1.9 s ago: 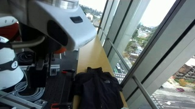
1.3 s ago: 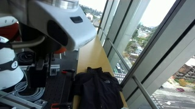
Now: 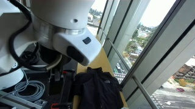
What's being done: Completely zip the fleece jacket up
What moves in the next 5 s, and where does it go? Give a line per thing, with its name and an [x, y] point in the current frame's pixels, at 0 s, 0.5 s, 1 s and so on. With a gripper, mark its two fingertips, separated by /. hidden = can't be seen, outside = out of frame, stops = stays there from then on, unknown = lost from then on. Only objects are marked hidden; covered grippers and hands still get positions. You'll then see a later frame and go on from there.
gripper: [53, 90]/[53, 68] [81, 93]/[76, 76] [95, 97]/[89, 84] [102, 102]/[97, 90] [103, 107]/[100, 95] [100, 108]/[96, 95] [101, 108]/[97, 96] [104, 108]/[99, 96] [103, 108]/[99, 96] outside/[101, 98] outside/[101, 97]

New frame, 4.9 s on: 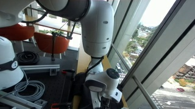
zipper pull: hidden hidden hidden hidden hidden hidden hidden hidden [101, 103] [101, 97] [101, 91]
gripper: outside/[101, 98] [104, 108]/[101, 96] [104, 107]/[101, 95] [102, 107]/[99, 95] [101, 107]/[99, 97] [102, 107]/[101, 104] [102, 107]/[101, 106] [101, 103]/[101, 102] [99, 98]/[98, 98] [98, 94]/[98, 93] [98, 88]/[98, 88]

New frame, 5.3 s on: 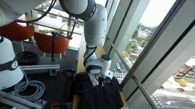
zipper pull: [101, 89] [102, 85] [101, 82] [99, 78] [98, 74] [97, 71] [96, 70] stops
gripper: [98, 86]/[98, 86] [99, 84]/[99, 83] [98, 80]/[98, 80] [96, 77]/[96, 76] [95, 74]/[94, 73] [94, 71]/[94, 70] [93, 68]/[93, 68] [93, 67]/[93, 67] [93, 67]/[92, 66] [95, 68]/[91, 64] [97, 76]/[93, 69]

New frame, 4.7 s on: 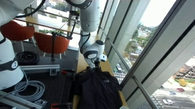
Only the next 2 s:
gripper: [97, 72]/[92, 66] [98, 79]/[94, 71] [101, 81]/[96, 72] [105, 78]/[100, 69] [107, 73]/[101, 64]

